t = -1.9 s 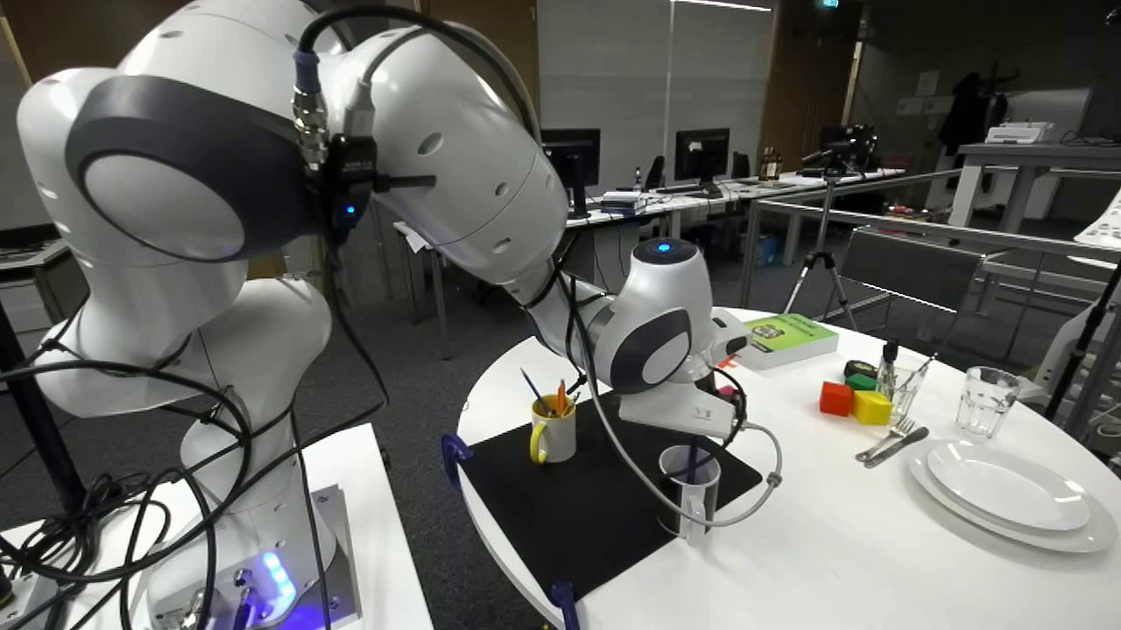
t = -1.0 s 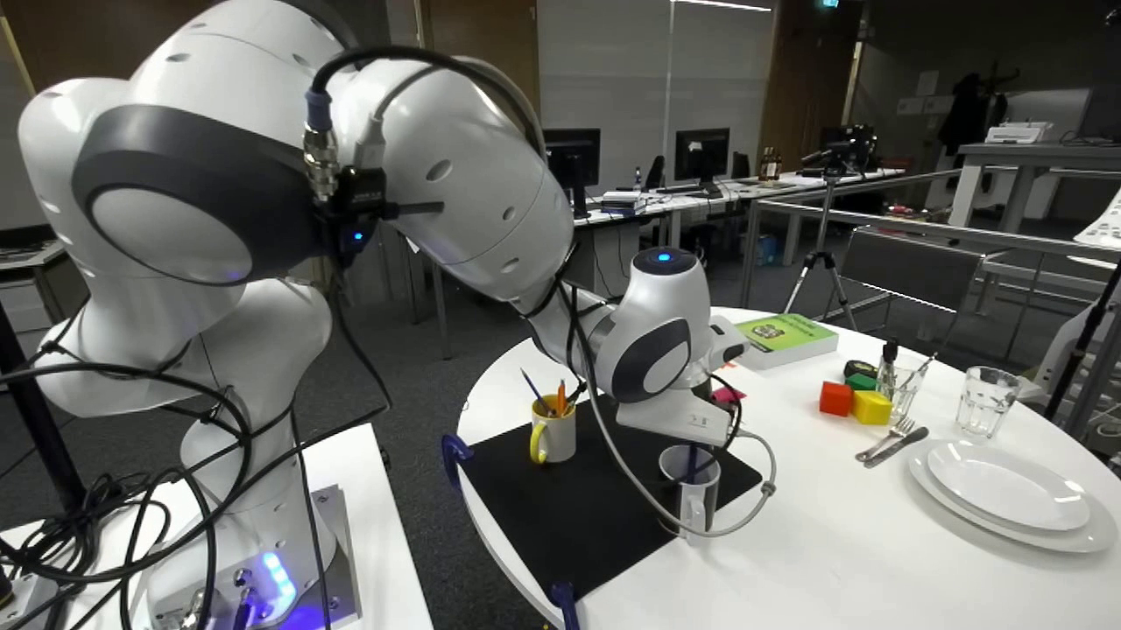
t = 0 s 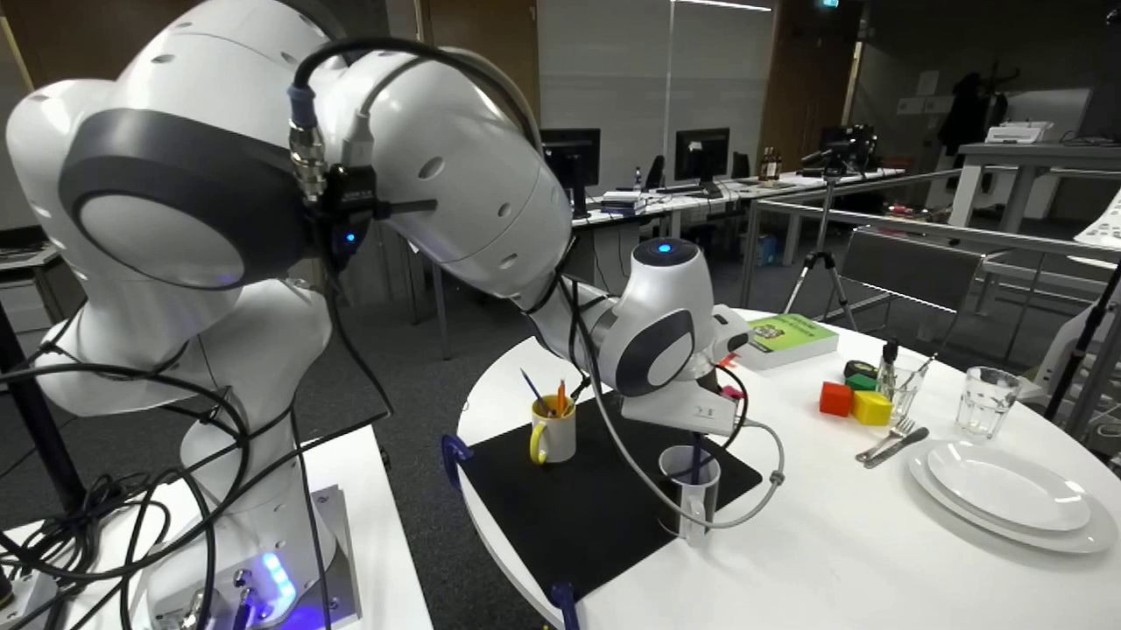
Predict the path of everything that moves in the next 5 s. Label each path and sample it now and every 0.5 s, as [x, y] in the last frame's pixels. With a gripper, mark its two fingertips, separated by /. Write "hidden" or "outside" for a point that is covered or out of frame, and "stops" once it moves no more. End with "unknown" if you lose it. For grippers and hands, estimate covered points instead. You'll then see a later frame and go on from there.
black pen: [695, 466] [710, 443] [688, 404] [664, 363] [621, 348] [576, 340] [551, 346] [554, 366] [559, 382] [560, 394] [562, 401]
gripper: [703, 434]/[696, 432] [718, 409]/[711, 408] [709, 370]/[703, 370] [671, 323]/[665, 323] [621, 299]/[615, 299] [581, 304]/[575, 304] [558, 313]/[553, 313] [567, 331]/[561, 331] [570, 342]/[565, 341] [574, 356]/[569, 355] [576, 376]/[569, 374]

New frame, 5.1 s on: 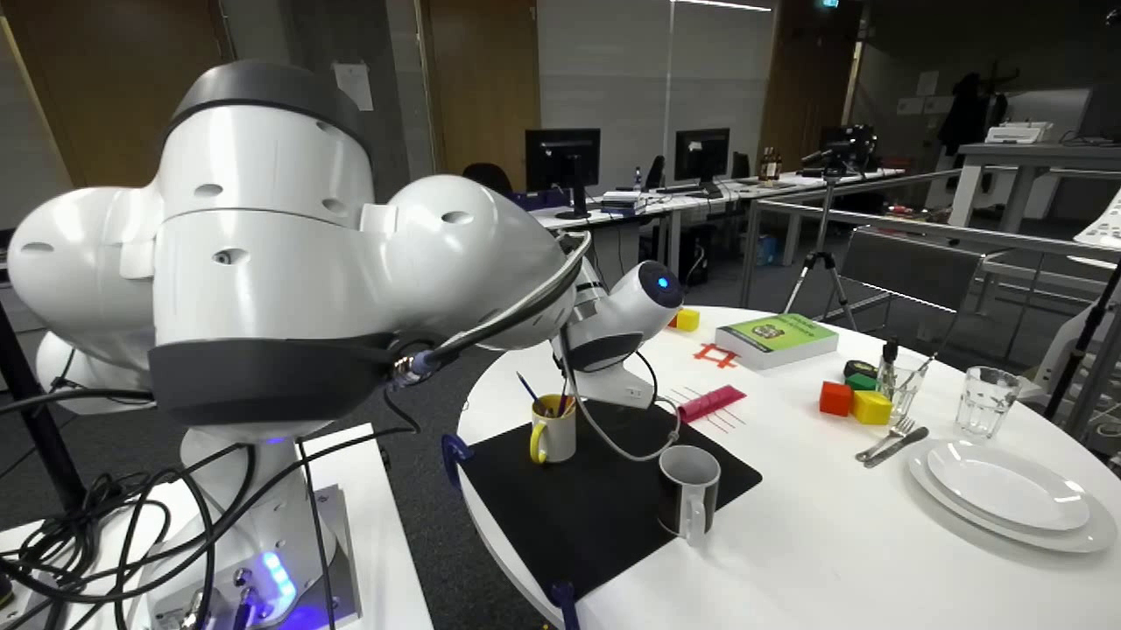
gripper: [578, 378]/[567, 376] [593, 377]/[558, 371] [587, 376]/[544, 372] [570, 376]/[529, 377] [566, 374]/[526, 378] [571, 377]/[531, 382] [570, 378]/[531, 386] [564, 374]/[527, 384] [555, 378]/[521, 389] [548, 383]/[519, 393] [537, 390]/[526, 394]

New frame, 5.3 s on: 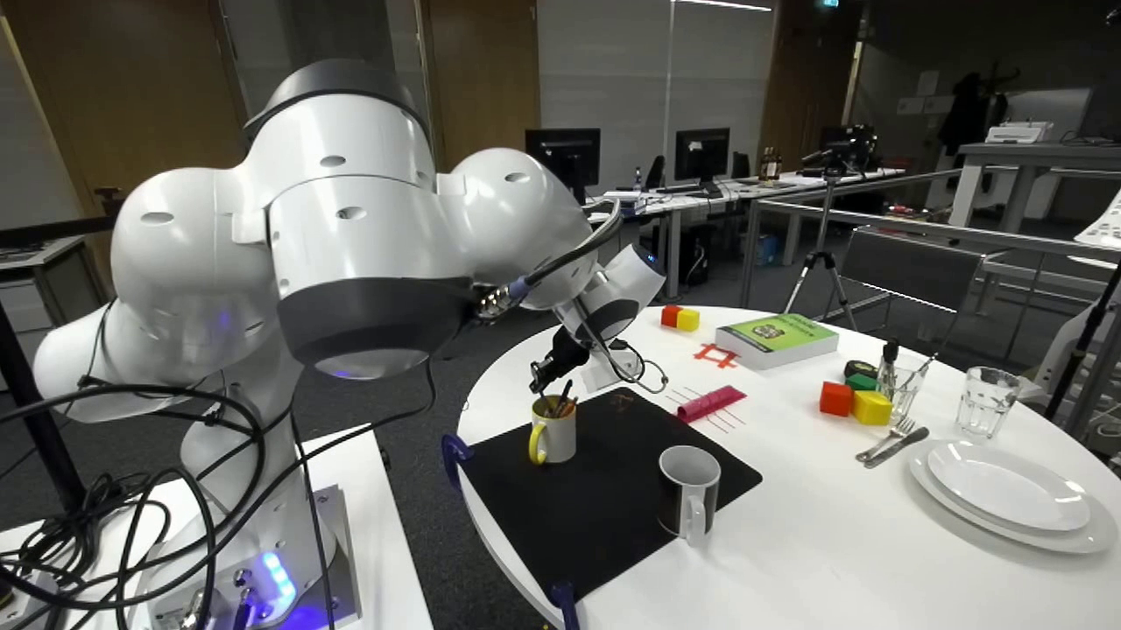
blue pen: [545, 401] [553, 393] [565, 376] [578, 355] [602, 341] [646, 335] [680, 341] [690, 387] [684, 424] [686, 442] [690, 457]
gripper: [537, 391]/[534, 392] [543, 381]/[540, 382] [557, 357]/[554, 358] [563, 319]/[560, 320] [603, 296]/[598, 297] [658, 291]/[653, 292] [689, 299]/[684, 298] [707, 350]/[702, 349] [704, 391]/[699, 389] [705, 408]/[701, 406] [707, 428]/[699, 425]

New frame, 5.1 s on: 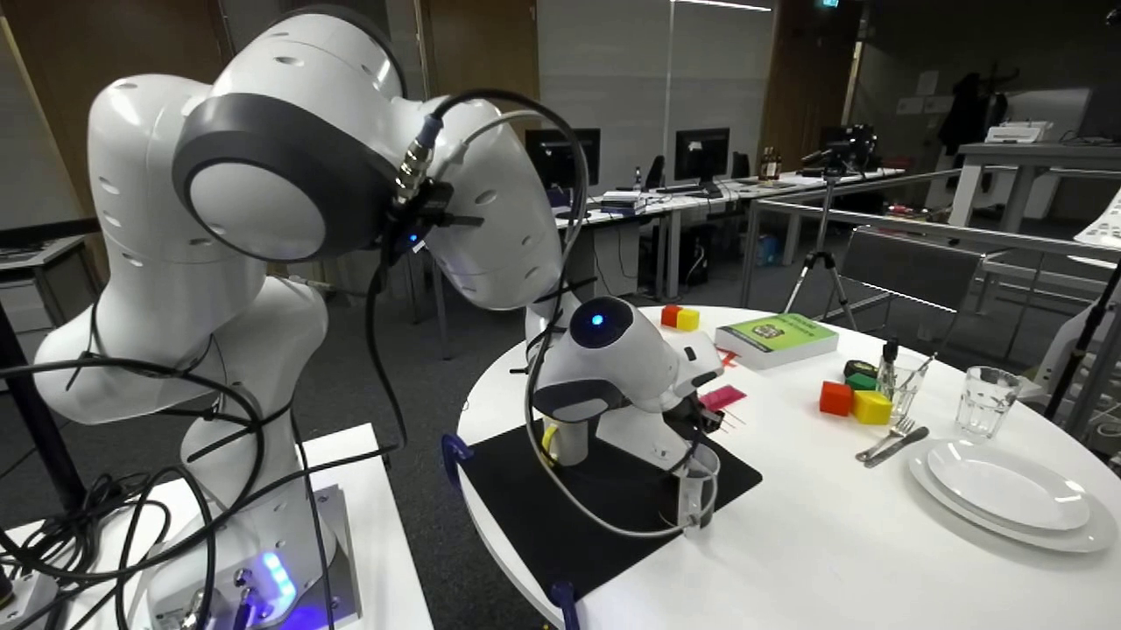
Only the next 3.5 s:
gripper: [707, 430]/[696, 426] [717, 430]/[677, 416] [722, 419]/[671, 406] [714, 410]/[661, 398] [692, 393]/[637, 384] [671, 377]/[615, 370] [644, 379]/[590, 366] [643, 380]/[590, 367]

